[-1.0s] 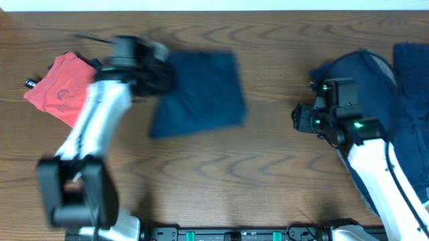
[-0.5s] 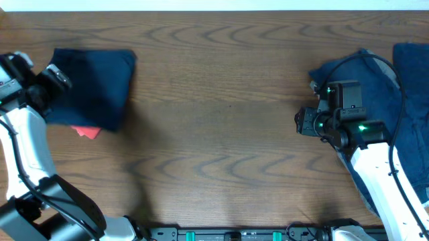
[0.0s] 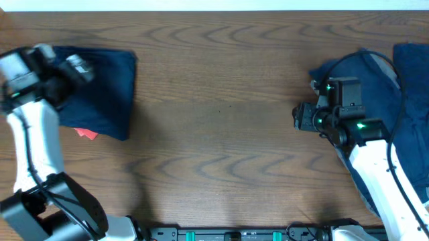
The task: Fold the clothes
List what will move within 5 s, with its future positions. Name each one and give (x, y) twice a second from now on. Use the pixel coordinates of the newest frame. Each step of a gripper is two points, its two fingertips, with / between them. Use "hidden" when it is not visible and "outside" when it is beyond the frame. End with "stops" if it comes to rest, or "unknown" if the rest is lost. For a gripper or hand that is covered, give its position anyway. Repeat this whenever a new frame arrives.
robot's left gripper: (67, 84)/(92, 65) (135, 139)/(166, 128) (128, 146)/(161, 138) (109, 155)/(149, 157) (108, 161)/(149, 164) (108, 161)/(149, 164) (108, 161)/(149, 164) (108, 161)/(149, 164) (108, 161)/(149, 164) (108, 162)/(149, 164) (113, 160)/(149, 156)
robot's right gripper: (294, 111)/(314, 113) (284, 136)/(315, 142) (303, 134)/(339, 139) (328, 137)/(368, 145) (329, 137)/(369, 145) (330, 144)/(371, 150) (321, 138)/(359, 139) (314, 134)/(350, 134) stops

